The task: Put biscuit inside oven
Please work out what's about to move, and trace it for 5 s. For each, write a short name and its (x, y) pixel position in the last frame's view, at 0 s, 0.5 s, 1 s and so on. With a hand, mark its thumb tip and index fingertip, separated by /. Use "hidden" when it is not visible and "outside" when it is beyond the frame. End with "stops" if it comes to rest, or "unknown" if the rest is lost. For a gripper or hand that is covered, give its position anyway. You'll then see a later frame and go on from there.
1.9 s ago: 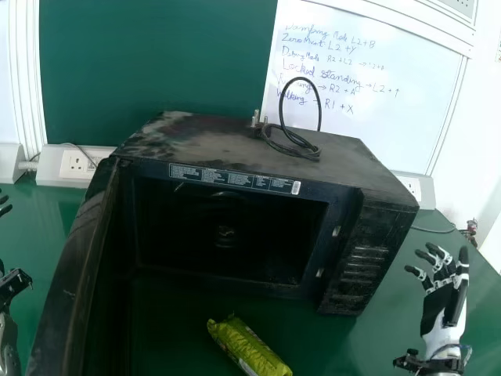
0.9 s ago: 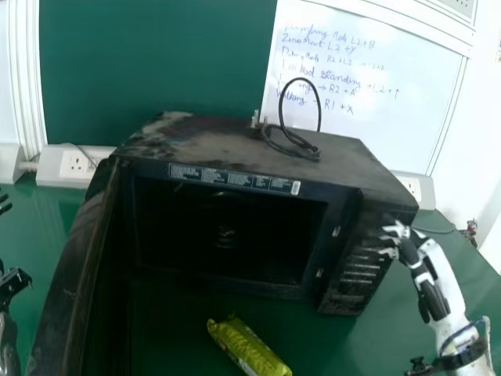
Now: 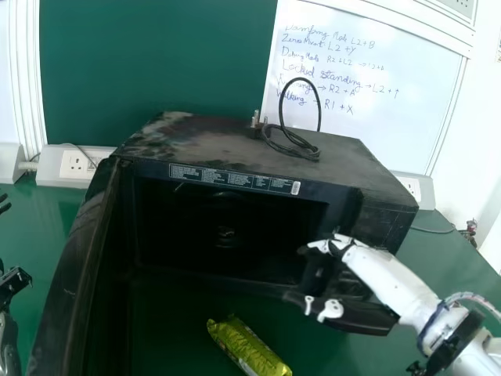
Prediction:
right robot hand: (284, 295)/(298, 251) (269, 307)/(294, 255) (251, 333)/(282, 269) (242, 350)/(267, 284) (236, 356)/(265, 294) (236, 357)/(265, 303) (244, 365)/(264, 319) (253, 374)/(263, 334) (252, 374)/(261, 337) stops

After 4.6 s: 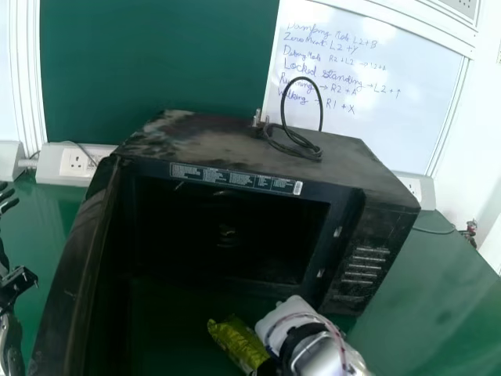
green biscuit packet: (249, 349) (248, 347) (248, 345) (246, 343) (242, 337) (236, 334) (228, 331) (225, 320) (231, 302) (233, 280) (234, 255)
right robot hand: (249, 374)/(259, 335) (250, 373)/(258, 335) (251, 371)/(258, 335) (250, 368)/(256, 333) (245, 361)/(253, 329) (237, 356)/(246, 324) (227, 352)/(237, 319) (224, 340)/(238, 307) (229, 322)/(245, 290) (230, 300)/(247, 268) (229, 273)/(246, 242)

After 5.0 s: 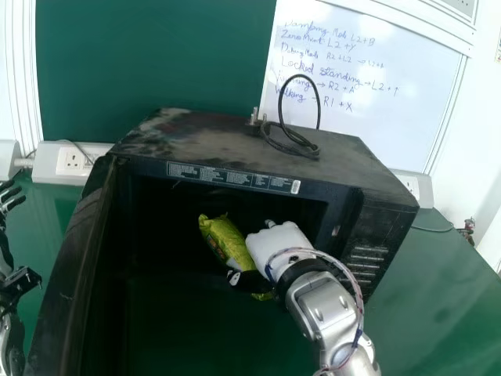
green biscuit packet: (234, 255) (230, 241) (225, 229) (222, 220) (220, 211) (216, 210) (211, 220) (205, 230) stops
right robot hand: (229, 273)/(246, 242) (225, 258)/(243, 230) (221, 244)/(238, 217) (219, 233)/(235, 208) (217, 223)/(232, 199) (213, 218)/(229, 193) (206, 221)/(227, 192) (200, 225)/(224, 190) (200, 232)/(231, 196) (203, 240)/(238, 200) (213, 248)/(252, 204)

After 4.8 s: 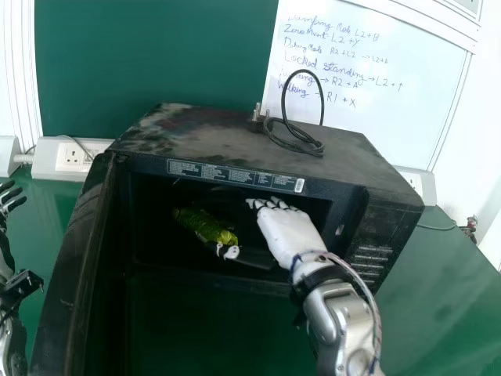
black microwave oven door: (85, 284) (85, 284) (85, 284) (85, 284) (85, 284) (85, 284) (85, 284) (85, 284) (132, 286) (219, 264) (235, 245)
left robot hand: (0, 183)/(14, 183) (0, 183)/(14, 183) (0, 184)/(14, 184) (0, 184)/(15, 185) (0, 184)/(14, 185) (0, 185)/(11, 185) (0, 181)/(14, 183) (8, 175)/(41, 197) (25, 177)/(76, 222) (64, 193)/(113, 249) (77, 195)/(141, 240)
right robot hand: (207, 244)/(243, 201) (222, 252)/(264, 208) (292, 241)/(301, 222) (363, 230)/(338, 236) (404, 225)/(369, 244) (427, 224)/(398, 249) (431, 238)/(406, 264) (431, 241)/(407, 266) (430, 240)/(406, 263) stops

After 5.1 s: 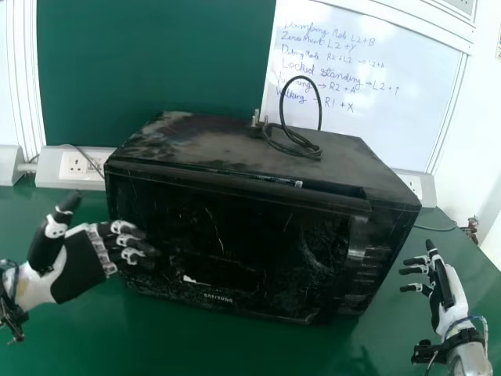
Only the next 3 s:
left robot hand: (78, 194)/(146, 236) (63, 192)/(132, 215) (63, 191)/(130, 213) (37, 181)/(98, 203) (5, 168)/(59, 191) (0, 174)/(33, 181) (0, 177)/(17, 185)

